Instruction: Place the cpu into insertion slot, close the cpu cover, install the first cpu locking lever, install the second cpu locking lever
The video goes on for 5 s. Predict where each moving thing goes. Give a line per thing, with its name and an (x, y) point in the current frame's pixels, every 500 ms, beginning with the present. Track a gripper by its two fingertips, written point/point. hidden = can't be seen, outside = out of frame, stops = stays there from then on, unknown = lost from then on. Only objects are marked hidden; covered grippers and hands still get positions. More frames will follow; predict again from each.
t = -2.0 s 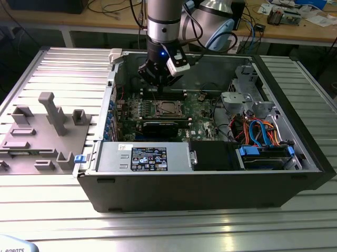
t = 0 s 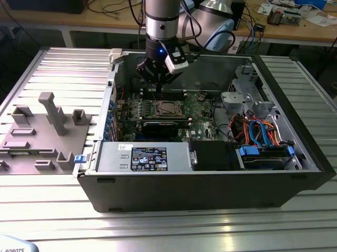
gripper: (159, 93)/(159, 93) (157, 93)/(157, 93) (155, 93)/(155, 93) (154, 93)/(154, 93) (153, 92)/(153, 92) (152, 92)/(152, 92) (152, 91)/(151, 91) (151, 90)/(151, 90) (151, 89)/(150, 89) (151, 88)/(150, 88) (151, 83)/(151, 83)

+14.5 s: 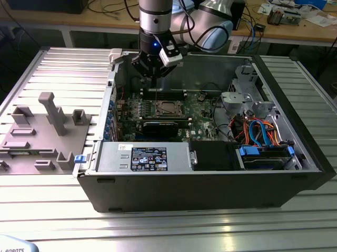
metal CPU locking lever: (156, 91) (160, 92) (163, 94) (166, 95) stops

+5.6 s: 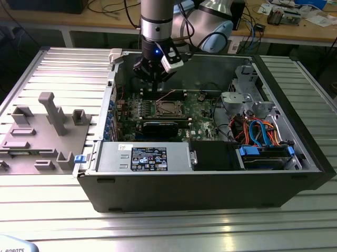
gripper: (155, 92)/(155, 92) (155, 92)/(155, 92) (155, 93)/(155, 93) (156, 95)/(156, 95) (158, 97)/(157, 97) (158, 98)/(157, 98) (158, 98)/(157, 98) (159, 99)/(159, 99) (162, 99)/(162, 99) (165, 99)/(165, 99) (167, 100)/(167, 100)

